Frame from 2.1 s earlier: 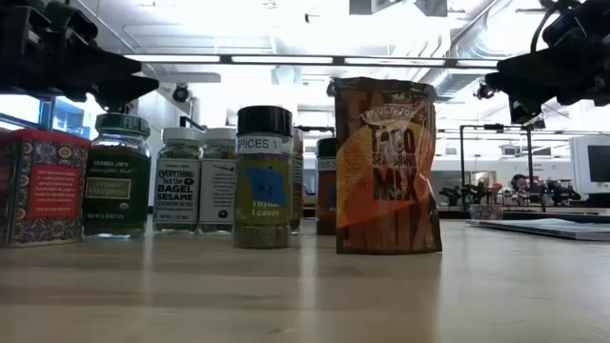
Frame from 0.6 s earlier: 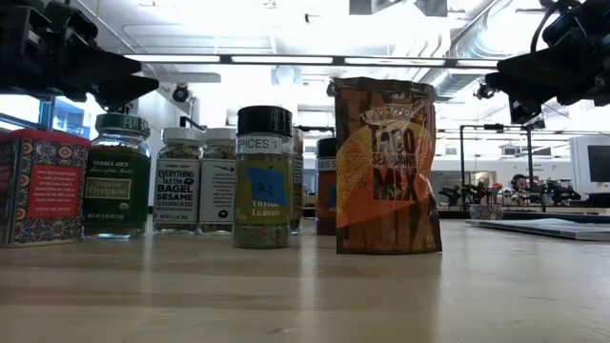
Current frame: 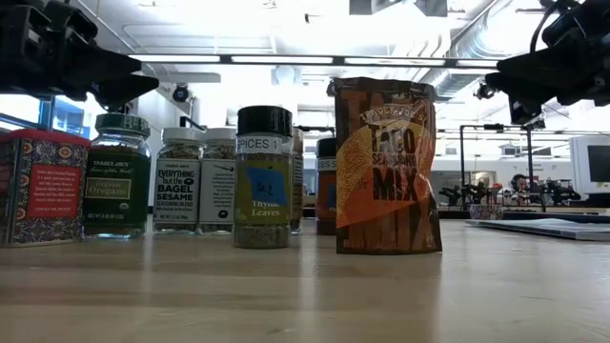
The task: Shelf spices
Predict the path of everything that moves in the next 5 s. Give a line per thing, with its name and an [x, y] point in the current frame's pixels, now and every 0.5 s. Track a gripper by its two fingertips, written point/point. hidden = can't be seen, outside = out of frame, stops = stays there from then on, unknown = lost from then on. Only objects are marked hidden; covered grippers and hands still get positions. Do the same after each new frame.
bagel sesame seasoning jar: [177, 180] [177, 180] [177, 180] [177, 180] [177, 180] [177, 180] [177, 180] [177, 180] [177, 180] [207, 107] [258, 101]
green oregano jar: [117, 176] [117, 176] [117, 176] [117, 176] [117, 176] [117, 176] [75, 176] [69, 176] stops
red patterned paprika tin: [36, 188] [36, 188] [36, 188] [36, 188] [36, 188] [36, 188] [17, 187] stops
robot's left gripper: [158, 82]/[143, 66] [159, 63]/[143, 36] outside [211, 54]/[204, 41] [217, 82]/[216, 71] [192, 131]/[183, 124] [192, 157]/[178, 157] [200, 156]/[189, 154] [195, 159]/[187, 157] [229, 85]/[225, 82] [259, 90]/[260, 88]
robot's right gripper: [495, 69]/[485, 79] [496, 38]/[486, 51] [493, 54]/[483, 65] [485, 68]/[478, 80] [483, 74]/[476, 86] stops

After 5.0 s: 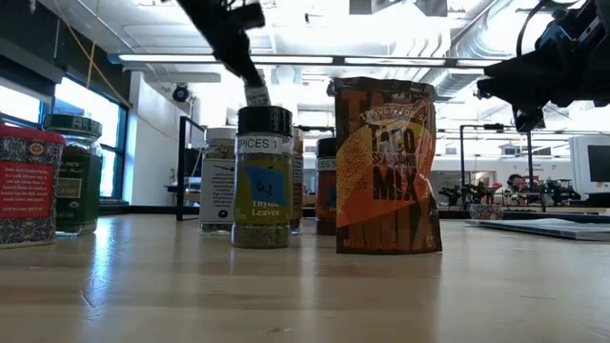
robot's left gripper: [259, 90]/[260, 88] [246, 135]/[245, 135] [238, 149]/[236, 148] [240, 156]/[239, 154] [238, 161]/[236, 160] [235, 162]/[233, 161] [224, 166]/[222, 166] [227, 154]/[224, 155] [237, 109]/[238, 109] [238, 59]/[237, 50] [144, 81]/[139, 66]
robot's right gripper: [482, 75]/[476, 86] [479, 77]/[474, 87] [479, 79]/[474, 90] [475, 92]/[471, 103] stops

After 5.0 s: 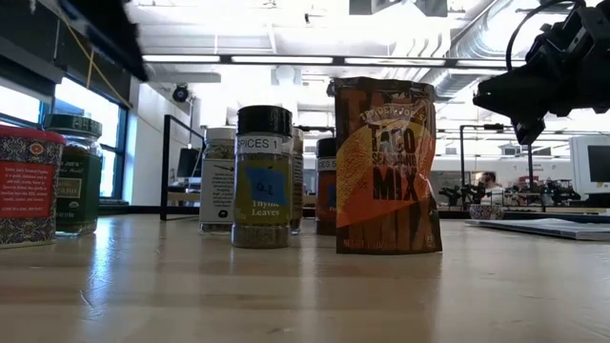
green oregano jar: [69, 176] [69, 176] [67, 176] [66, 176] [65, 176] [65, 176] [125, 130] [205, 69] hidden hidden hidden
robot's left gripper: [144, 81]/[139, 66] [104, 108]/[91, 100] [86, 126]/[73, 124] [100, 129]/[87, 127] [78, 159]/[57, 159] [91, 160]/[72, 159] [102, 151]/[87, 148] [249, 62]/[246, 54] [282, 109]/[281, 106] [265, 155]/[264, 153] [262, 160]/[260, 158]

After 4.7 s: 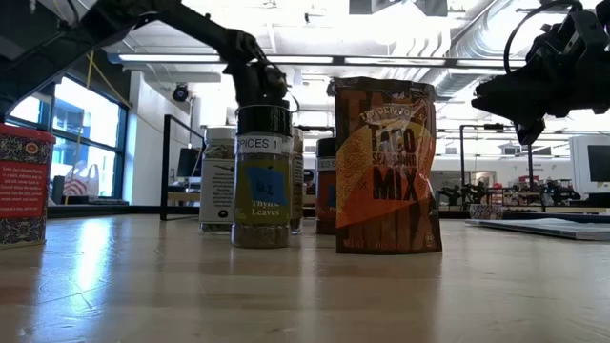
robot's left gripper: [262, 159]/[260, 157] [262, 160]/[259, 158] [256, 166]/[255, 164] [253, 166]/[253, 164] [250, 168]/[250, 164] [253, 157]/[254, 154] [265, 125]/[267, 122] [311, 75]/[313, 69] [327, 51]/[334, 45] [266, 60]/[281, 55] [235, 37]/[250, 31]
robot's right gripper: [474, 93]/[470, 104] [474, 93]/[470, 104] [474, 93]/[470, 104] [474, 93]/[470, 104] [474, 93]/[470, 104] [474, 93]/[470, 104] [474, 93]/[470, 104] [474, 93]/[470, 104] [485, 83]/[478, 97] [473, 53]/[466, 66] [391, 55]/[387, 74]

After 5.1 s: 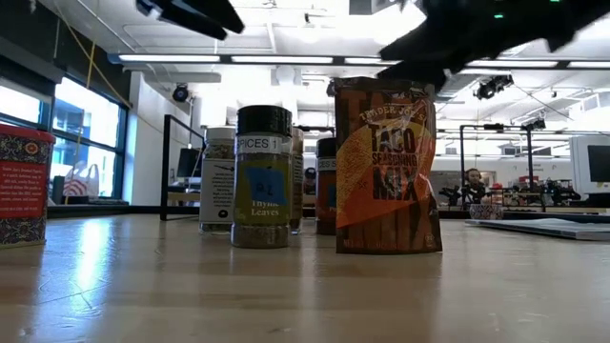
orange spice jar with black cap: [335, 186] [335, 186] [335, 186] [334, 186] [335, 155] [339, 105] hidden hidden hidden hidden hidden
robot's left gripper: [224, 34]/[240, 29] [197, 25]/[212, 18] [196, 24]/[211, 17] [196, 24]/[211, 17] [197, 24]/[212, 17] [197, 25]/[212, 18] [199, 27]/[214, 21] stops
robot's right gripper: [374, 61]/[371, 81] [319, 116]/[324, 130] [326, 145]/[330, 156] [328, 150]/[330, 158] [329, 115]/[332, 123] [333, 84]/[340, 91] [332, 150]/[340, 154] [338, 151]/[346, 155] [340, 153]/[348, 156] [334, 138]/[338, 141] [344, 130]/[344, 135]

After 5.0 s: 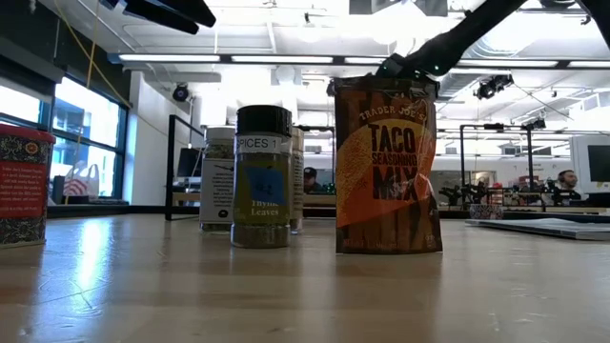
robot's left gripper: [200, 29]/[215, 23] [205, 41]/[221, 38] [205, 42]/[221, 38] [205, 42]/[221, 38] [205, 42]/[221, 38] [205, 42]/[221, 38] [205, 43]/[221, 38] [206, 44]/[221, 39] [206, 44]/[221, 38] [201, 35]/[216, 30] [200, 27]/[215, 21]
robot's right gripper: [344, 130]/[344, 135] [337, 122]/[335, 128] [338, 150]/[336, 154] [345, 155]/[344, 159] [348, 156]/[347, 161] [353, 161]/[352, 164] [352, 156]/[351, 159] [355, 156]/[353, 161] [361, 136]/[360, 138] [365, 82]/[361, 91] [373, 3]/[348, 32]

